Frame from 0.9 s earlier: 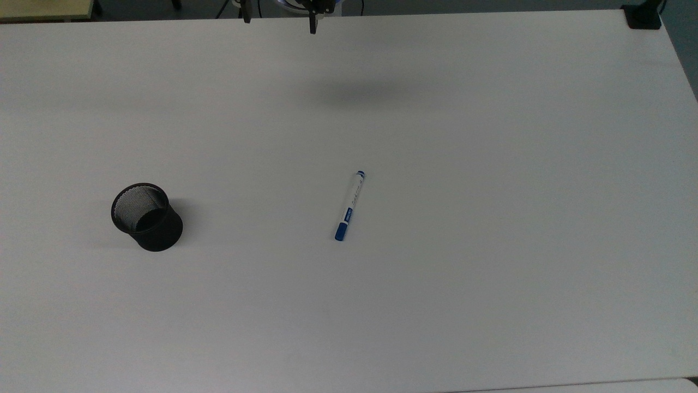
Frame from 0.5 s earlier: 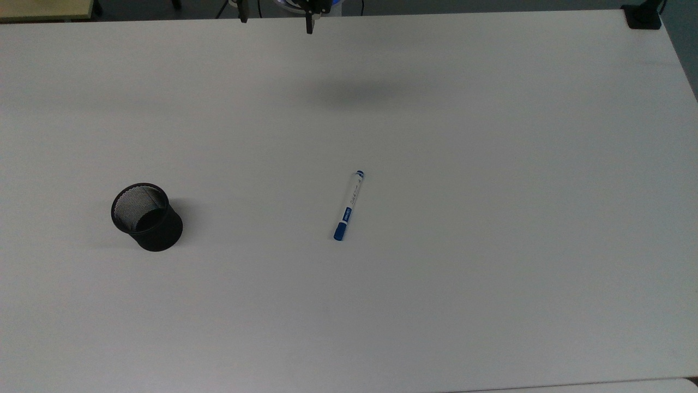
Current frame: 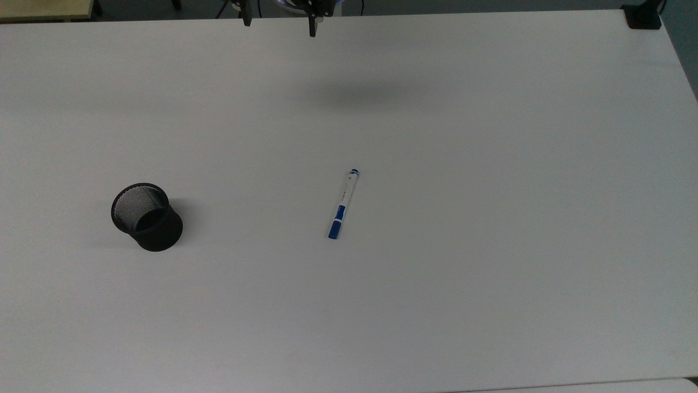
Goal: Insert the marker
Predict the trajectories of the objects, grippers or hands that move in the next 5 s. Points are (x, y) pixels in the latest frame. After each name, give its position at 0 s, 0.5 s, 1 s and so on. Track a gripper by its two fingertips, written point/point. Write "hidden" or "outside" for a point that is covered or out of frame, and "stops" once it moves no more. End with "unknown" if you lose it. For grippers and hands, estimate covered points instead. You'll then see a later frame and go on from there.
blue and white marker: (344, 204) (347, 205) (345, 204) (345, 204) (346, 204) (346, 204) (341, 204) (300, 210) (192, 211) (108, 213) (118, 219)
gripper: (250, 24)/(309, 33) (273, 78)/(330, 85) (303, 158)/(354, 169) (321, 191)/(357, 200) (326, 207)/(356, 214) (329, 211)/(353, 218) (337, 215)/(345, 217) (306, 222)/(315, 224) (184, 218)/(194, 223) (93, 219)/(102, 225) (98, 225)/(108, 230)

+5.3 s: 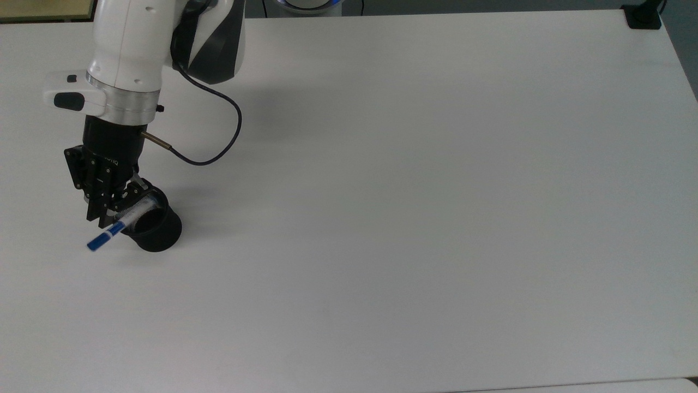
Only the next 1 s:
blue and white marker: (124, 223) (137, 217) (137, 217)
gripper: (94, 222)/(104, 229) (93, 219)/(114, 231) (126, 215)/(166, 235)

